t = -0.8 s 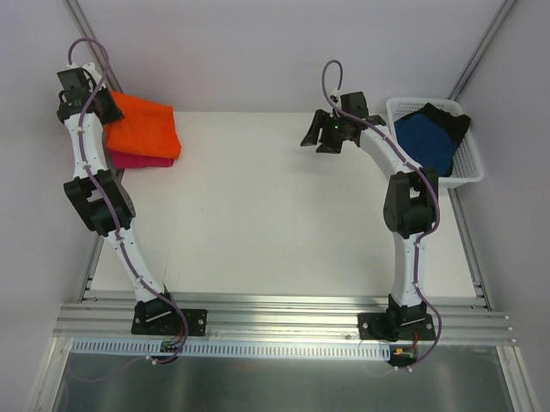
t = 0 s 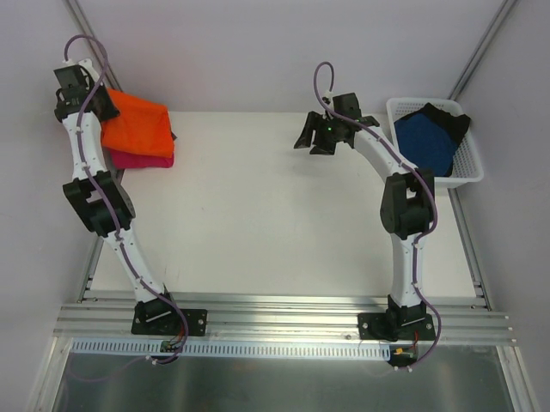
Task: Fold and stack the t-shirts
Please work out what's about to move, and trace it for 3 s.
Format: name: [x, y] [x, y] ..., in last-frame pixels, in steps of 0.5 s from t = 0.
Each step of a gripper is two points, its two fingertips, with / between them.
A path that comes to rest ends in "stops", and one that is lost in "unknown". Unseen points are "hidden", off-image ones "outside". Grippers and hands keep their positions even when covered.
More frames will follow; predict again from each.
orange t-shirt: [137, 125] [146, 132] [143, 136] [138, 141] stops
robot's left gripper: [116, 112]/[118, 112] [130, 119]/[131, 119] [104, 119]/[133, 111] [176, 122]/[204, 121] [215, 117]/[246, 121] [196, 115]/[229, 118] [195, 111]/[228, 114]
robot's right gripper: [295, 148]/[310, 153] [295, 148]/[310, 153] [294, 149]/[309, 153] [298, 153]/[316, 157] [368, 132]/[396, 135] [380, 141]/[414, 141] [367, 132]/[401, 130]

